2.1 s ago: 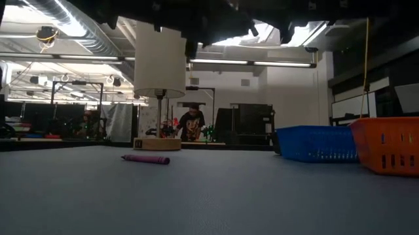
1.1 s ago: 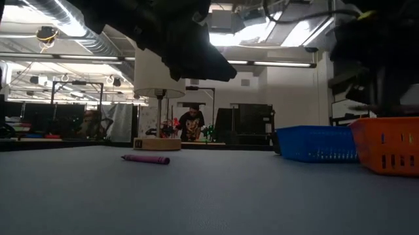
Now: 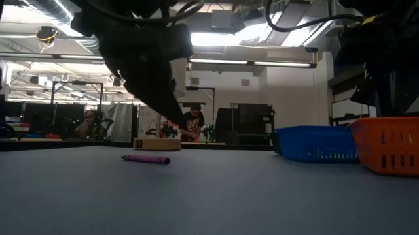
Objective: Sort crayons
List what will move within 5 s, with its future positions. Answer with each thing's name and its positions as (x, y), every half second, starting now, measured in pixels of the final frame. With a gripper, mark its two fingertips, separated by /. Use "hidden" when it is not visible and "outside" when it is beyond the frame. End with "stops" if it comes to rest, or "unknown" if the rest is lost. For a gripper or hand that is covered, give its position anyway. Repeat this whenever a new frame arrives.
purple crayon: (146, 159) (146, 159) (145, 159) (143, 159) (143, 159) (142, 159) (152, 155) (207, 100) (236, 56) (242, 30) (246, 10)
robot's left gripper: (186, 125)/(185, 124) (151, 145)/(147, 145) (146, 148)/(142, 148) (135, 157)/(131, 158) (127, 163)/(123, 164) (131, 163)/(126, 163) (133, 161)/(133, 161) (199, 116)/(199, 116) (246, 33)/(246, 32) (250, 1)/outside (250, 1)/(250, 0)
robot's right gripper: (403, 108)/(391, 118) (404, 107)/(391, 119) (403, 107)/(390, 119) (403, 107)/(390, 119) (403, 107)/(390, 119) outside (387, 80)/(372, 96) (318, 75)/(311, 84) (283, 25)/(278, 37) outside outside

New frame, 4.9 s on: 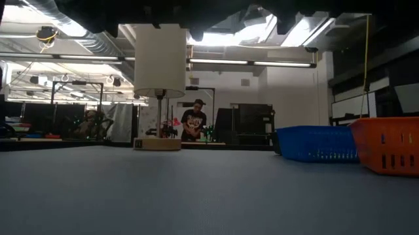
purple crayon: (246, 10) (246, 9) (278, 14) (334, 31) (389, 79) (391, 78) (393, 77) (395, 76) hidden hidden hidden
robot's left gripper: (250, 1)/(250, 0) (250, 1)/(250, 0) (249, 13)/(250, 6) (247, 30)/(248, 21) (203, 9)/(203, 0) outside (128, 19)/(123, 11) (126, 46)/(122, 40) (125, 55)/(120, 50) (122, 75)/(117, 70) (120, 82)/(116, 78)
robot's right gripper: outside outside outside (326, 6)/(324, 9) (381, 72)/(379, 75) (383, 74)/(381, 77) (393, 71)/(390, 74) (393, 71)/(391, 75) (398, 65)/(386, 81) stops

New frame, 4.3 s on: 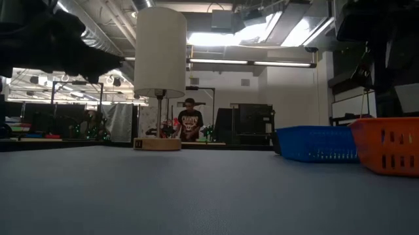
robot's left gripper: (124, 62)/(119, 57) (120, 82)/(116, 78) (120, 81)/(116, 77) (113, 53)/(107, 46) (107, 33)/(99, 25) (107, 33)/(99, 24) (108, 36)/(100, 28) (112, 59)/(107, 53) stops
robot's right gripper: (396, 65)/(384, 82) (396, 65)/(384, 81) (396, 65)/(384, 81) (389, 67)/(378, 83) (389, 68)/(378, 83) (376, 71)/(367, 84) (337, 46)/(331, 58) (303, 24)/(302, 25) outside outside/(324, 1) (319, 38)/(318, 39)

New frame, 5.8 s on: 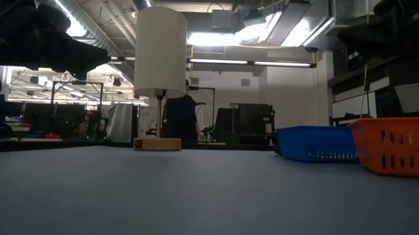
robot's right gripper: (343, 28)/(342, 29) (342, 42)/(341, 43) (344, 39)/(343, 40) (342, 44)/(341, 45) (341, 56)/(340, 56) stops

